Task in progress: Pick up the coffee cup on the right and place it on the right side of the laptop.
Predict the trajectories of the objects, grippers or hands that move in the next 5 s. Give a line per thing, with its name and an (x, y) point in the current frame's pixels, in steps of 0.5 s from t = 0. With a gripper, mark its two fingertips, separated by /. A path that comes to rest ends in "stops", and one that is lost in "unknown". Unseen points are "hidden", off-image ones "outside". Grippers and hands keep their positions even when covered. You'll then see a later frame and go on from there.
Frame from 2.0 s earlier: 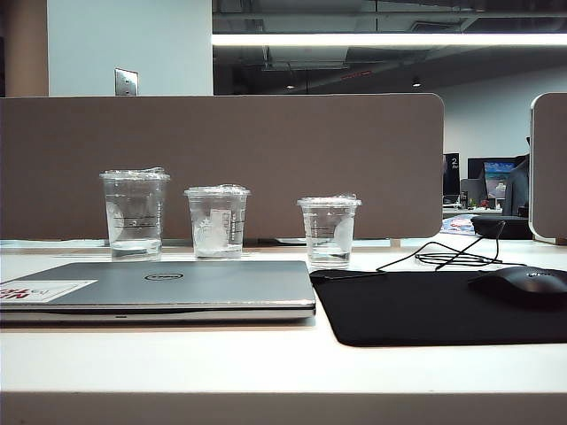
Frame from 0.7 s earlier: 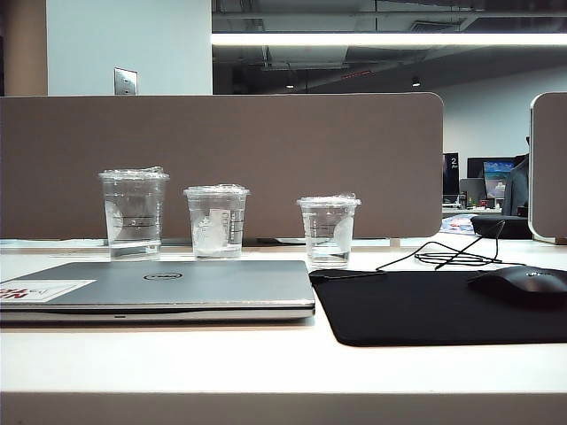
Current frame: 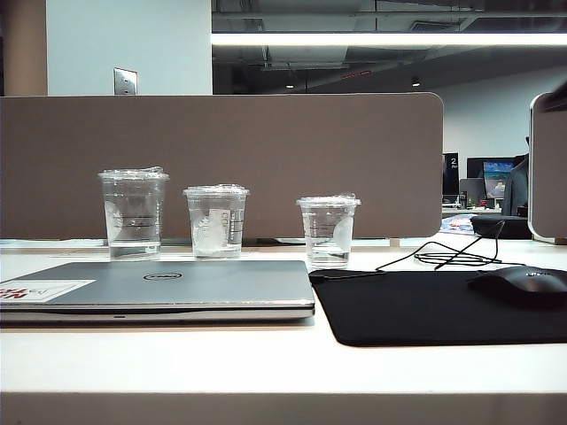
clear plastic lidded cup: (329, 231) (329, 231) (326, 231) (319, 230) (318, 230) (315, 230) (312, 229) (313, 224) (323, 183) (350, 172) (382, 214)
robot's right gripper: (553, 100)/outside (390, 190)/(432, 202) (341, 233)/(376, 237) (309, 236)/(342, 238) (305, 247)/(339, 248) (296, 242)/(331, 242) (300, 239)/(322, 239) (298, 234)/(323, 236) (302, 182)/(326, 186) (335, 164)/(363, 170) (361, 222)/(392, 227)

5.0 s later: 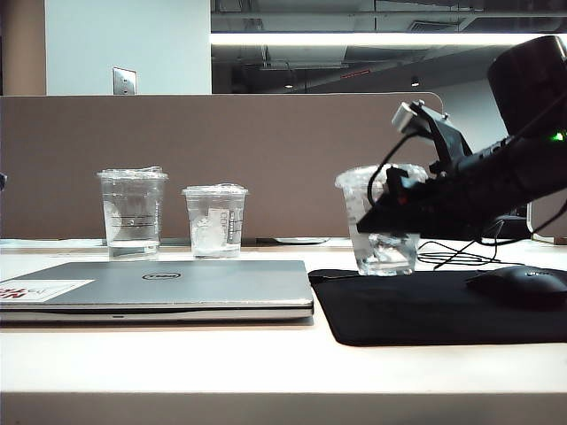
clear plastic lidded cup: (384, 219) (379, 238) (369, 241) (370, 242) stops
robot's right gripper: (362, 224)/(394, 229) (360, 245)/(392, 249) (347, 249)/(393, 255) (356, 219)/(403, 228) (381, 197)/(431, 208) (441, 132)/(477, 147) (512, 48)/(512, 49) outside outside outside outside

